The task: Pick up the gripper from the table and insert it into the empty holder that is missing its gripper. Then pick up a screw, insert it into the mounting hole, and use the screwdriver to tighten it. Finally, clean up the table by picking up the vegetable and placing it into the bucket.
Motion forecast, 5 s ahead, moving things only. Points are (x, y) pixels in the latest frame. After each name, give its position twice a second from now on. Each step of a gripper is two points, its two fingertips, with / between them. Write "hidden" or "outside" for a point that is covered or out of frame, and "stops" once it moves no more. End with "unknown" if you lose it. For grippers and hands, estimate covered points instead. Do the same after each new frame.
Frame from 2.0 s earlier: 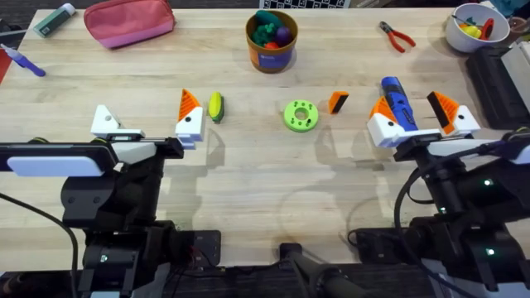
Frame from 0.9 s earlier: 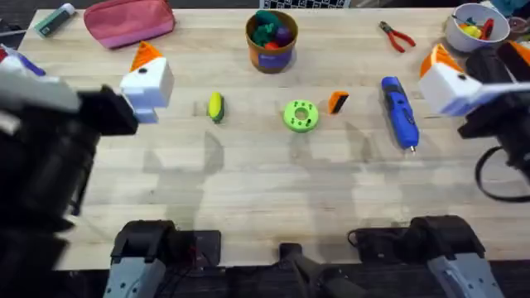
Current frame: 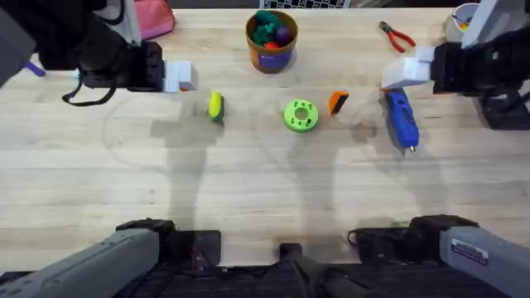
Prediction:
yellow and green toy corn: (216, 107) (216, 107) (216, 107) (209, 106) (204, 106) stops
robot's left gripper: (138, 86)/(186, 86) (178, 91)/(219, 91) (199, 102)/(234, 101) (204, 105)/(234, 105) (219, 105)/(219, 105) (213, 93)/(213, 93) (197, 79)/(197, 79) (173, 79)/(218, 77) (173, 82)/(217, 80) (170, 63)/(215, 62) (126, 28)/(184, 28)

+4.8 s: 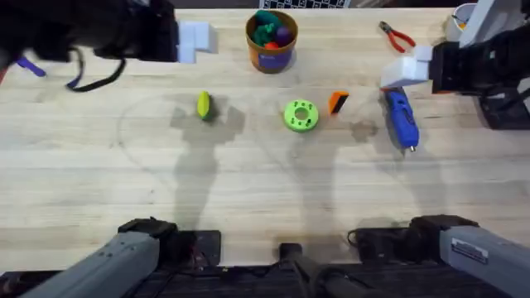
robot's left gripper: (154, 42)/(205, 43) (117, 42)/(173, 39) (148, 76)/(195, 78) (156, 92)/(202, 97) (150, 87)/(199, 93) (133, 68)/(190, 76) (163, 89)/(210, 99) (198, 98)/(238, 119) (241, 123)/(268, 163) (250, 134)/(271, 177) (251, 136)/(272, 179)

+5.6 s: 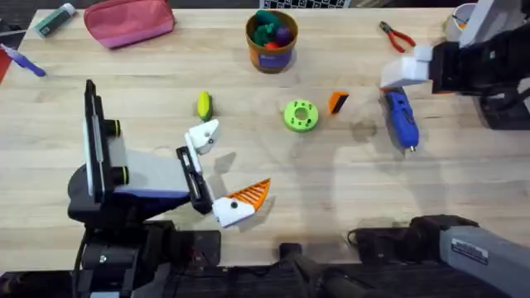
robot's right gripper: (389, 85)/(435, 89) (389, 85)/(435, 89) (389, 85)/(435, 89) (389, 79)/(435, 83) (389, 78)/(434, 82) (359, 80)/(408, 78) (340, 88)/(384, 87) (329, 95)/(368, 93) (332, 91)/(367, 90) (334, 96)/(365, 95) (328, 97)/(356, 96)

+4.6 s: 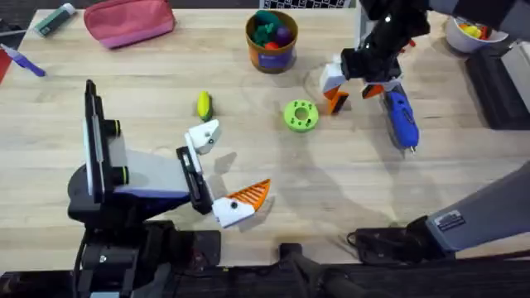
orange gripper finger with black pad: (338, 102) (338, 102) (338, 102) (338, 102) (338, 102) (338, 102) (338, 102) (351, 62) (335, 47) (313, 68) (293, 79)
robot's right gripper: (334, 95)/(364, 95) (328, 97)/(355, 96) (329, 101)/(352, 100) (333, 102)/(350, 102) (335, 100)/(347, 100) (340, 99)/(344, 99) (342, 98)/(342, 98) (355, 59)/(355, 59) (352, 24)/(352, 24) (320, 57)/(320, 57) (301, 89)/(301, 89)

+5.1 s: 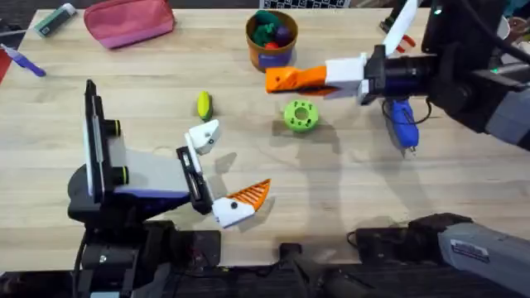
orange gripper finger with black pad: (289, 81) (282, 95) (261, 133) (248, 144) (241, 141) (237, 139) (235, 140) (233, 141) (231, 142) (231, 140) (229, 137)
robot's right gripper: (300, 82)/(300, 82) (294, 96)/(294, 96) (273, 135)/(273, 135) (259, 137)/(259, 137) (252, 138)/(252, 138) (251, 136)/(251, 136) (250, 137)/(250, 137) (250, 137)/(250, 137) (246, 138)/(246, 138) (245, 136)/(245, 136) (242, 135)/(242, 135)

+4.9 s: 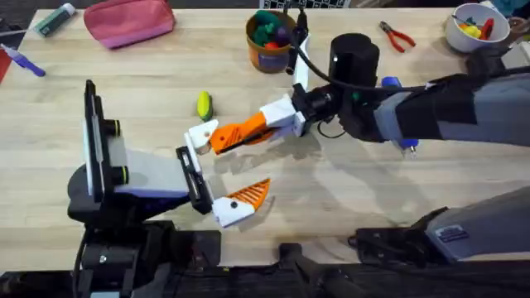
orange gripper finger with black pad: (230, 137) (224, 136) (218, 136) stops
robot's right gripper: (243, 135)/(243, 135) (237, 133)/(237, 133) (230, 134)/(230, 134) (228, 132)/(228, 132) (228, 132)/(228, 132) (228, 131)/(228, 131) (227, 131)/(227, 131) (227, 130)/(227, 130) (228, 130)/(228, 130) (228, 130)/(228, 130) (222, 119)/(231, 134)

